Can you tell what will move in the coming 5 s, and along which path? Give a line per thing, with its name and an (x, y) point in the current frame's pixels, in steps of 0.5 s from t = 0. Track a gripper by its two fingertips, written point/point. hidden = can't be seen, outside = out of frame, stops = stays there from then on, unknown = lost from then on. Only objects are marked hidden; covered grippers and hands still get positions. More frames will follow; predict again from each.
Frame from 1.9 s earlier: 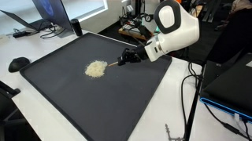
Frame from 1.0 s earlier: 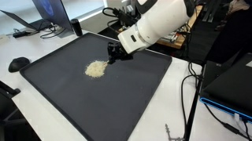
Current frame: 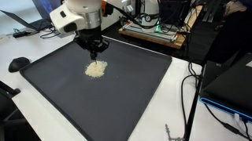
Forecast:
thin wooden stick: (96, 62) (88, 62) (83, 62) (81, 61) (80, 59) (79, 56) (81, 54) (87, 53) (89, 53) (89, 54) (88, 56)
gripper: (93, 55)/(95, 55) (83, 57)/(85, 57) (78, 57)/(80, 57) (75, 55)/(77, 55) (71, 51)/(72, 51) (73, 50)/(73, 49) (76, 50)/(76, 49) (82, 49)/(83, 48) (87, 48)/(87, 47) (87, 49)/(87, 48) (83, 52)/(84, 51)

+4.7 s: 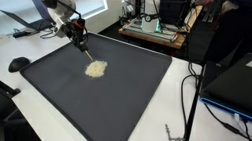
thin wooden stick: (89, 55) (87, 57) (86, 60) (85, 59) (86, 55) (88, 51) (92, 48) (97, 44) (100, 42) stops
gripper: (85, 50)/(86, 49) (82, 54)/(82, 53) (83, 56)/(83, 55) (84, 56)/(84, 56) (83, 52)/(83, 51) (84, 44)/(85, 43) (88, 39)/(89, 39) (94, 36)/(96, 36) (99, 34)/(101, 34) stops

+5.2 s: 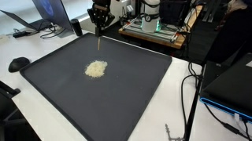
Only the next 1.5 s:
thin wooden stick: (99, 42) (98, 42) (102, 38) (106, 27)
gripper: (98, 34)/(100, 35) (97, 34)/(99, 35) (101, 30)/(103, 31) (104, 17)/(106, 18)

